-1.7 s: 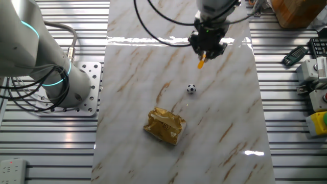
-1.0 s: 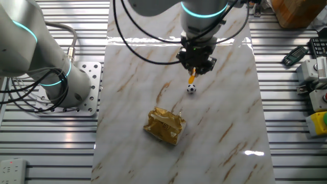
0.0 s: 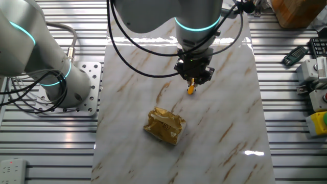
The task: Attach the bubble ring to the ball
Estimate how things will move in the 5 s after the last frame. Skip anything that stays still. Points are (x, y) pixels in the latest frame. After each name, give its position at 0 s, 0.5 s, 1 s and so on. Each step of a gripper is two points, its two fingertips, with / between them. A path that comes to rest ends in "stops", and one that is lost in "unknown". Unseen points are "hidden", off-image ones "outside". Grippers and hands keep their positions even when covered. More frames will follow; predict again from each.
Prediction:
gripper: (192, 84)/(195, 85) (192, 84)/(195, 85) (193, 84)/(195, 85) (192, 84)/(195, 85) (192, 84)/(195, 85) (192, 84)/(195, 86) (192, 84)/(194, 86) (192, 84)/(195, 86) (192, 84)/(194, 86) (190, 86)/(193, 88) (186, 90)/(189, 92)

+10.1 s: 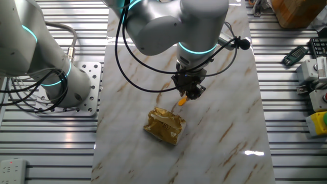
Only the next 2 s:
gripper: (183, 96)/(188, 99) (186, 89)/(190, 92) (208, 75)/(212, 80) (229, 67)/(231, 72) (239, 64)/(239, 69)

